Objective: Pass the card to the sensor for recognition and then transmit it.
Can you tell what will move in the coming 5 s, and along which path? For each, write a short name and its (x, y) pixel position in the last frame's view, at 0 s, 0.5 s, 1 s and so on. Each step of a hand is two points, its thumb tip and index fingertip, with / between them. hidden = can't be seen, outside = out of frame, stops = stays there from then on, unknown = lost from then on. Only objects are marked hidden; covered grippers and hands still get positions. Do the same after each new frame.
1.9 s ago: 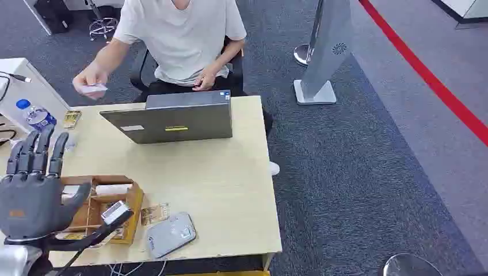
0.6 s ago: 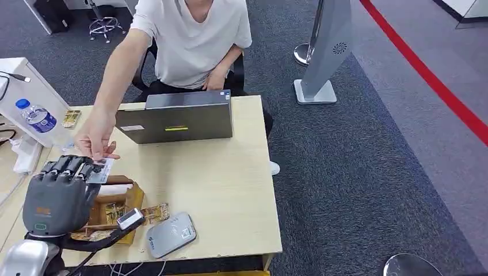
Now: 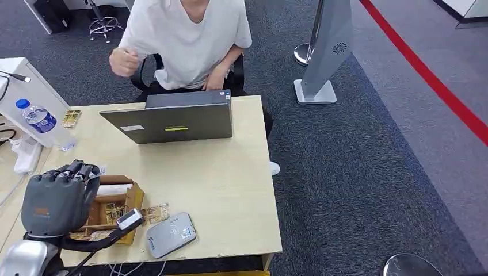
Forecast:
white ID card: (95, 173) (97, 178) (152, 229) (165, 238) (156, 228) (114, 191) (78, 159) hidden hidden (101, 119) (111, 127)
grey robot hand: (95, 178)/(95, 168) (97, 183)/(98, 173) (156, 228)/(155, 218) (168, 241)/(169, 232) (158, 234)/(160, 225) (116, 196)/(116, 186) (79, 163)/(79, 151) (84, 162)/(86, 137) (89, 168)/(91, 129) (105, 206)/(105, 159) (110, 257)/(108, 205)
human hand on the left: (136, 59)/(137, 64) (183, 90)/(178, 95) (178, 91)/(174, 95) (177, 91)/(173, 95) (154, 101)/(154, 105) (98, 126)/(106, 128) (50, 147)/(63, 148) (46, 139)/(57, 143) (57, 128)/(66, 133) (94, 122)/(99, 126) (99, 126)/(91, 128)
human hand on the right: (203, 88)/(207, 93) (191, 86)/(192, 92) (178, 89)/(180, 95) (178, 89)/(180, 95) (180, 89)/(182, 94) (187, 88)/(188, 94) (193, 88)/(194, 94) stops

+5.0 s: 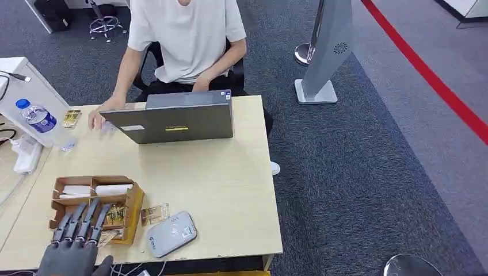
grey robot hand: (110, 257)/(108, 205) (107, 272)/(108, 217) (91, 273)/(86, 220) (84, 272)/(75, 220) (81, 269)/(70, 220) (99, 261)/(93, 211) (111, 258)/(108, 207) (104, 266)/(101, 216) (100, 268)/(96, 218) (93, 269)/(89, 218) (88, 266)/(82, 215)

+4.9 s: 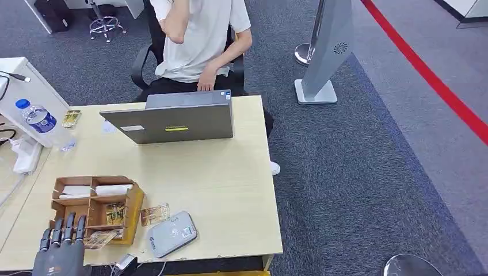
grey robot hand: (88, 266)/(83, 216) (86, 264)/(80, 214) (84, 254)/(77, 205) (84, 251)/(77, 202) (87, 251)/(81, 202) (90, 251)/(85, 203) (92, 252)/(87, 203) (94, 251)/(88, 202) (98, 249)/(94, 199) (103, 247)/(98, 197) (105, 240)/(102, 206)
human hand on the left: outside outside outside outside outside outside outside outside outside (233, 45)/(241, 52) (225, 55)/(231, 64)
human hand on the right: (197, 85)/(200, 92) (198, 85)/(201, 92) (199, 85)/(202, 92) (199, 85)/(202, 92) (199, 85)/(202, 92) (199, 85)/(202, 92) (199, 85)/(202, 92) (193, 85)/(194, 92) (195, 85)/(197, 92) (198, 83)/(200, 91) (206, 77)/(206, 83)

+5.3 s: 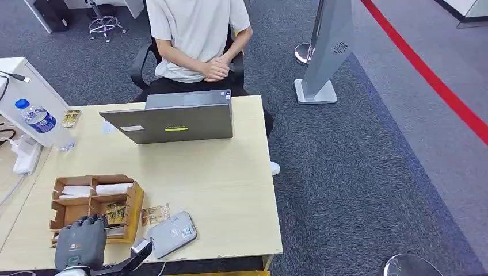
gold printed card: (103, 233) (104, 230) hidden hidden hidden (61, 140) (75, 130) (88, 120) (100, 114) (104, 121) (108, 126)
grey robot hand: (104, 233)/(103, 220) (108, 231)/(107, 218) (80, 196)/(79, 185) (63, 170)/(61, 159) (61, 157)/(60, 146) (59, 144)/(58, 133) (50, 157)/(44, 131) (41, 170)/(31, 130) (34, 180)/(20, 129) outside outside
human hand on the left: (223, 62)/(229, 70) (223, 65)/(229, 75) (222, 58)/(228, 66) (194, 67)/(199, 74) (128, 101)/(127, 106) (61, 134)/(56, 138) (75, 126)/(71, 132) (89, 118)/(86, 126) (101, 113)/(99, 123) (105, 121)/(105, 131) (108, 127)/(110, 138)
human hand on the right: (207, 75)/(206, 80) (210, 77)/(212, 85) (205, 76)/(206, 83) (203, 77)/(204, 84) (207, 80)/(209, 87) (210, 84)/(213, 91) (209, 82)/(211, 89) (208, 80)/(209, 87) stops

